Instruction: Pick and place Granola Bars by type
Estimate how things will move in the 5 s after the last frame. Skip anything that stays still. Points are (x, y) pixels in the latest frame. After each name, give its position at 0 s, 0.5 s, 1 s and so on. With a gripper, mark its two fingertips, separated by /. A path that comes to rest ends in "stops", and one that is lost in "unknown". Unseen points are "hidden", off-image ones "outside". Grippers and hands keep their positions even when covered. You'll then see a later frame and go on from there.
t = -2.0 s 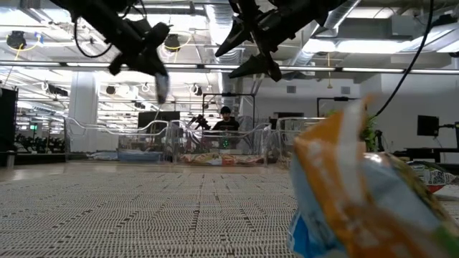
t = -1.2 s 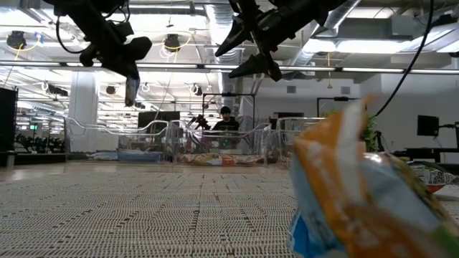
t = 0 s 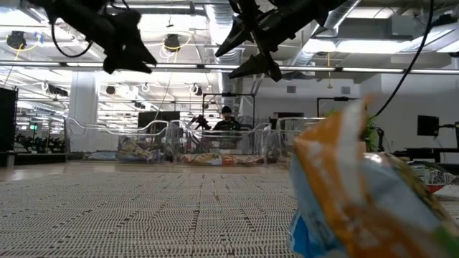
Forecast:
red-ended wrapped granola bar: (402, 177) (402, 177) (402, 177) (402, 177) (402, 177) (402, 177) (402, 177) (402, 177) (402, 177) (399, 177) (380, 170)
robot's left gripper: (151, 73)/(156, 67) (125, 70)/(128, 59) (122, 72)/(124, 62) (128, 79)/(129, 69) (128, 81)/(128, 73) stops
robot's right gripper: (219, 59)/(229, 76) (220, 59)/(231, 78) (227, 64)/(238, 83) (230, 64)/(243, 85) (240, 63)/(251, 85) (279, 57)/(282, 83) (368, 67)/(347, 91) (421, 100)/(371, 110) (433, 143)/(373, 146) (422, 187)/(366, 180) (379, 182)/(369, 180)

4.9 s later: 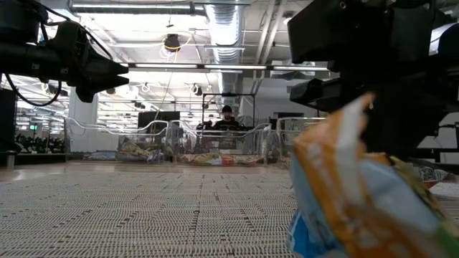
red-ended wrapped granola bar: (391, 176) (336, 145) (258, 102) (222, 83) (236, 101) (236, 122) (236, 142) (235, 155) stops
robot's right gripper: (384, 182)/(370, 180) (337, 154)/(333, 154) (230, 88)/(230, 90) (210, 75)/(211, 76) (234, 94)/(236, 95) (235, 125)/(236, 126) (233, 126)/(239, 127) (217, 75)/(222, 82) outside/(255, 7) outside/(384, 6) outside/(361, 38)

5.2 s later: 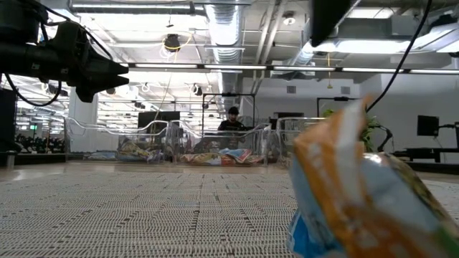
orange Chewy granola bar: (369, 197) (369, 197) (358, 197) (334, 197) (236, 177) (182, 106) (195, 103) (209, 100) (245, 99) (287, 112) (305, 132)
robot's right gripper: outside/(349, 46) (458, 106)/(327, 82) (414, 206)/(303, 167) (380, 218)/(318, 194) (327, 194)/(312, 188) (222, 131)/(221, 132) (176, 105)/(178, 107) (208, 110)/(210, 111) (248, 99)/(250, 100) (292, 111)/(294, 112) (305, 114)/(307, 114)

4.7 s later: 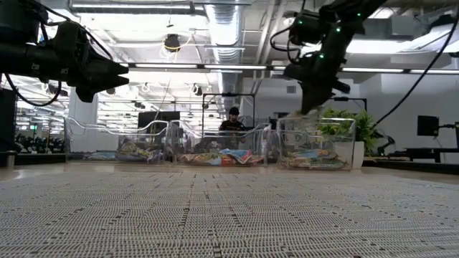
orange Chewy granola bar: (303, 120) (307, 139) (310, 151) stops
robot's right gripper: (303, 113)/(306, 114) (303, 113)/(305, 113) (291, 105)/(293, 106) (284, 55)/(282, 58) (348, 66)/(345, 69) (370, 69)/(365, 71) (375, 71)/(371, 73) (361, 87)/(358, 88) stops

